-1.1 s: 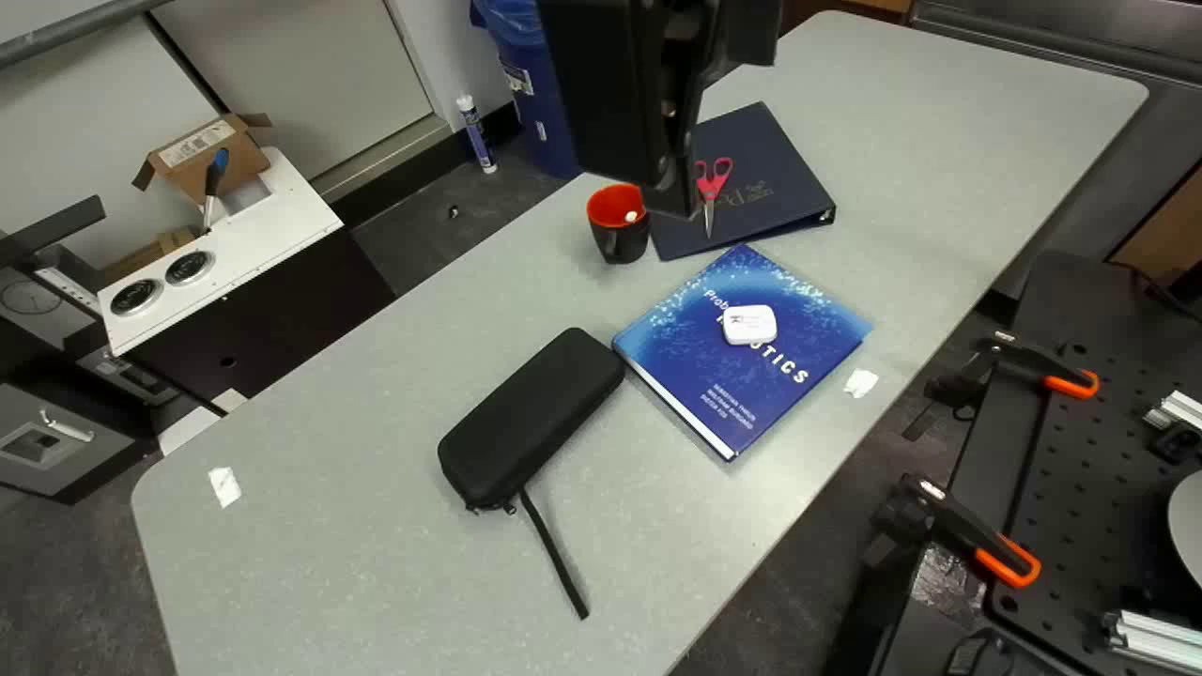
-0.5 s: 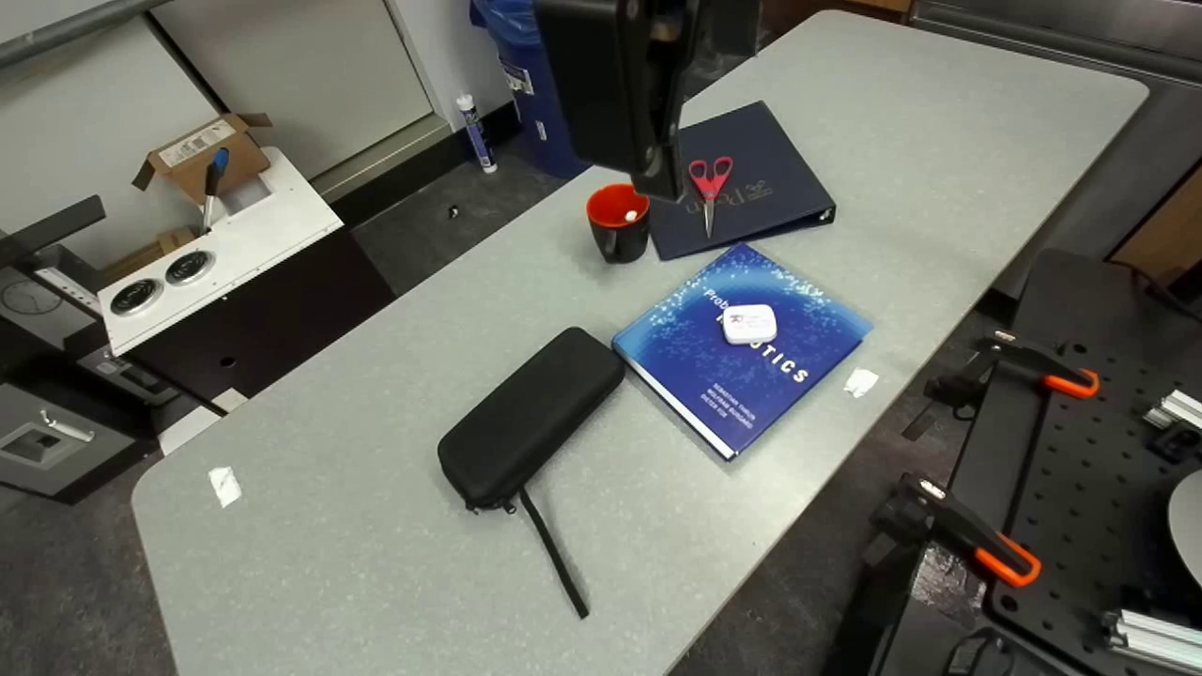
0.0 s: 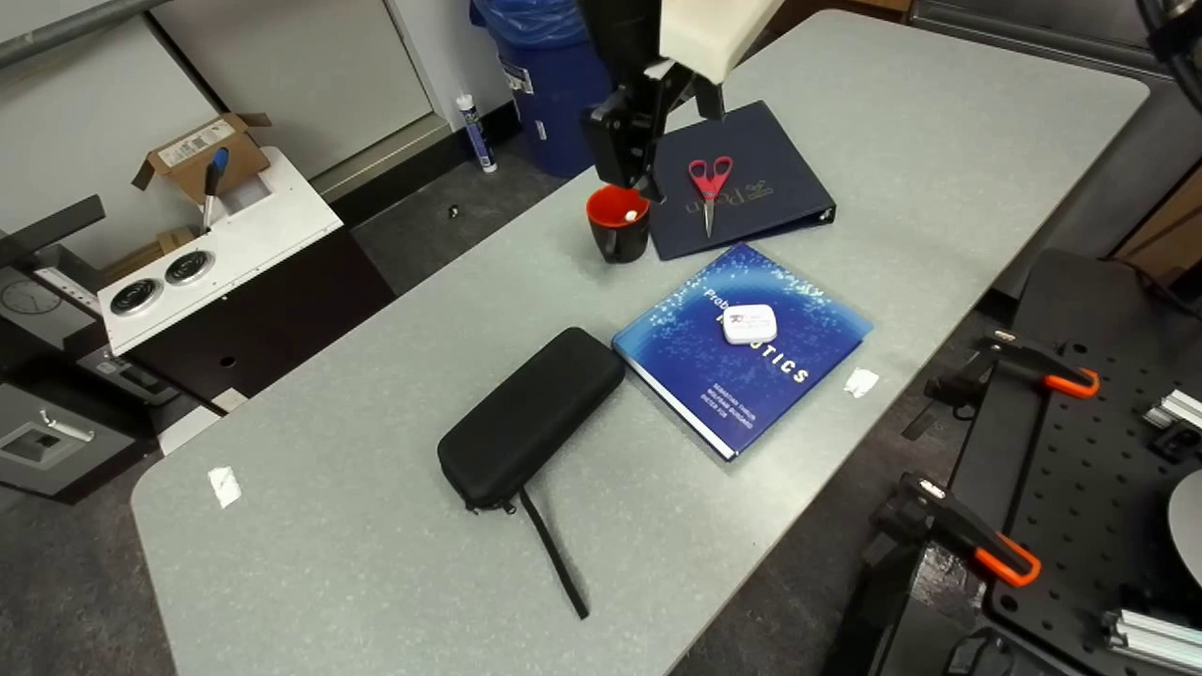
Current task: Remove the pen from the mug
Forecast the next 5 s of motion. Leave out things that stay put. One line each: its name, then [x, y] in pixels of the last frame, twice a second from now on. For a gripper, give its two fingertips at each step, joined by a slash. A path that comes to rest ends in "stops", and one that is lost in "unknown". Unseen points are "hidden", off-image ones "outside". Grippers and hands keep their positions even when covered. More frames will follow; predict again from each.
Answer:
gripper: [710, 113]/[654, 189] [707, 124]/[653, 196] [707, 143]/[649, 197] [677, 197]/[621, 234] [668, 200]/[612, 236] [664, 205]/[610, 237] [650, 214]/[620, 229] [638, 219]/[633, 222] [618, 216]/[614, 219] [586, 228]/[582, 232] [576, 262]/[573, 265]

